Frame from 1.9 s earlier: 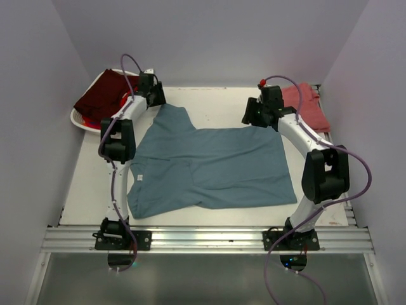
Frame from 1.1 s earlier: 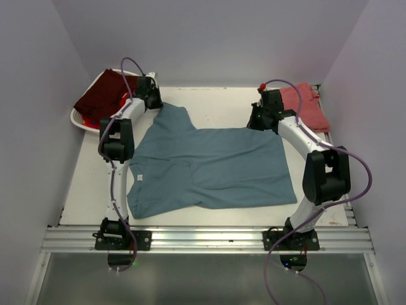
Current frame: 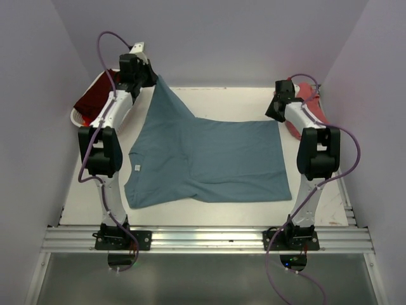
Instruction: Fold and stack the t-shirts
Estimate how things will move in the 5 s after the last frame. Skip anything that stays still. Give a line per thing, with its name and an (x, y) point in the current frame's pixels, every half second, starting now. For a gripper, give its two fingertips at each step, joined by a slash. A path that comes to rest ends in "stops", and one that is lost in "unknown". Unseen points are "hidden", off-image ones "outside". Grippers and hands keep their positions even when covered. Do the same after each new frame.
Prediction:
blue-grey t-shirt: (200, 155) (200, 155) (201, 153) (201, 153) (201, 153) (201, 153) (202, 153) (206, 165) (207, 171) stops
robot's left gripper: (157, 77)/(157, 77) (158, 78)/(158, 78) (158, 81)/(158, 81) (158, 81)/(158, 81) (158, 81)/(158, 81) (158, 81)/(158, 81) (155, 85)/(155, 85) (144, 132)/(144, 132) (135, 145)/(135, 145) (137, 170)/(137, 170) (129, 168)/(150, 162)
robot's right gripper: (270, 116)/(276, 119) (273, 121)/(277, 124) (274, 120)/(281, 123) (275, 120)/(281, 123) (277, 120)/(283, 122) (280, 121)/(280, 121) (284, 121)/(284, 121) (289, 139)/(289, 139) (291, 150)/(291, 150) (290, 158)/(290, 158) (278, 156)/(288, 160)

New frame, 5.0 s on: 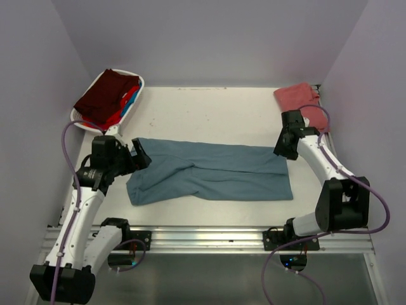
blue-grey t-shirt: (207, 172) (210, 165) (213, 157) (212, 162) stops
robot's left gripper: (130, 167)/(151, 161) (162, 181)/(169, 178) (165, 168)/(172, 165) (177, 132)/(183, 129) (191, 117)/(196, 116) (196, 113)/(204, 112) (176, 82)/(193, 83) (164, 132)/(181, 132) (158, 139)/(175, 140) (158, 143)/(175, 144) (156, 143)/(173, 143)
robot's right gripper: (279, 155)/(287, 157) (267, 156)/(267, 156) (264, 158)/(264, 158) (244, 186)/(244, 186) (234, 209)/(234, 209) (225, 215)/(225, 215) (196, 158)/(216, 152) (209, 120)/(222, 121) (209, 111)/(220, 113) (210, 114)/(220, 116) (211, 116)/(220, 118)

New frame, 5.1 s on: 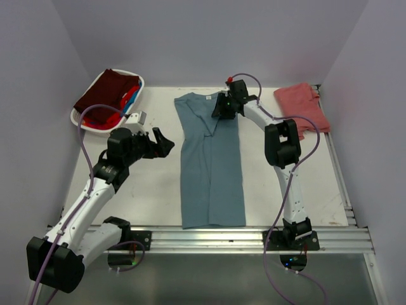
robot's left gripper: (156, 143)/(173, 143) (155, 146)/(172, 146) (154, 148)/(171, 148) (153, 149)/(171, 149) (154, 149)/(172, 148) (163, 157)/(178, 156) (175, 211)/(190, 212) (176, 224)/(191, 225) (181, 225)/(195, 225) (187, 226)/(187, 226) (191, 214)/(191, 214)
robot's right gripper: (213, 116)/(219, 118) (214, 122)/(214, 122) (205, 117)/(205, 117) (195, 118)/(194, 129) (193, 100)/(205, 100) (228, 151)/(246, 148) (241, 193)/(257, 192) (242, 214)/(253, 216) (240, 222)/(246, 223) (240, 221)/(240, 221) (245, 207)/(245, 207)

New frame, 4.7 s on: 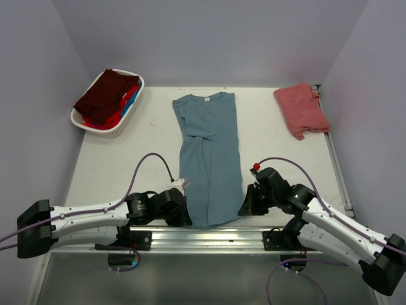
blue-grey t-shirt: (209, 160) (209, 154) (209, 148) (208, 144) (208, 141) (207, 137) stops
robot's left gripper: (191, 223)/(191, 223) (187, 210)/(187, 210) (185, 194)/(185, 194) (181, 178)/(181, 178) (180, 162)/(180, 162) (183, 143)/(183, 143) (164, 125)/(185, 123) (168, 168)/(186, 168) (175, 166)/(190, 165) (179, 173)/(185, 172) (184, 172)/(185, 172)
robot's right gripper: (239, 214)/(240, 214) (248, 202)/(248, 202) (242, 189)/(242, 189) (236, 174)/(237, 174) (233, 153)/(233, 153) (231, 137)/(232, 137) (231, 133)/(252, 134) (231, 166)/(250, 169) (231, 169)/(239, 171) (236, 170)/(239, 170) (238, 173)/(238, 173)

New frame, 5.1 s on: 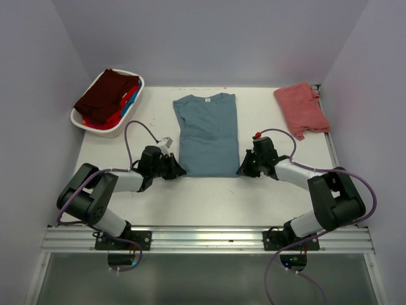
blue-grey t-shirt: (207, 136) (208, 146) (209, 158) (211, 158) (214, 143) (213, 140) (213, 140) (213, 139) (213, 134) (215, 138) (240, 106)
robot's left gripper: (185, 172)/(185, 172) (180, 179)/(180, 179) (178, 176)/(178, 176) (180, 152)/(180, 152) (185, 123)/(190, 123) (172, 111)/(189, 109) (205, 128)/(205, 128) (209, 144)/(209, 144) (210, 140)/(210, 140) (207, 144)/(207, 144) (179, 112)/(194, 114)
robot's right gripper: (238, 173)/(238, 173) (244, 171)/(244, 171) (249, 171)/(249, 171) (241, 148)/(241, 148) (240, 122)/(243, 122) (236, 124)/(255, 127) (234, 142)/(252, 147) (230, 139)/(245, 146) (218, 133)/(226, 137) (218, 142)/(219, 142) (239, 110)/(239, 111)

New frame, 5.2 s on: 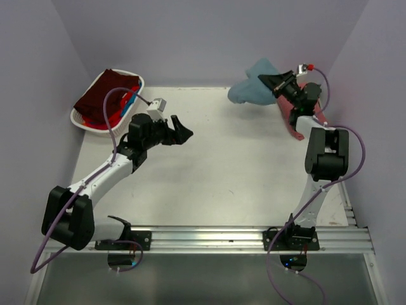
blue-grey t-shirt: (257, 84) (280, 78) (302, 72) (301, 93) (299, 101) (301, 101) (310, 99) (308, 110) (303, 85) (289, 103) (294, 111)
salmon-red folded t-shirt: (302, 109) (302, 109) (302, 109) (302, 109) (302, 110) (301, 111) (300, 111) (300, 111) (299, 116) (299, 118) (306, 126)
robot's left gripper: (177, 132)/(192, 132) (175, 143)/(190, 144) (175, 147)/(189, 147) (177, 155)/(189, 155) (179, 155)/(190, 155) (180, 156)/(190, 156) (181, 158)/(191, 158) (182, 157)/(191, 157) (181, 154)/(189, 154) stops
robot's right gripper: (259, 78)/(258, 79) (298, 56)/(298, 57) (307, 59)/(308, 60) (301, 89)/(301, 90) (308, 81)/(308, 83) (300, 100)/(300, 102) (314, 87)/(315, 88) (307, 112)/(308, 114) (307, 48)/(308, 49) (290, 106)/(292, 107) (308, 108)/(309, 109)

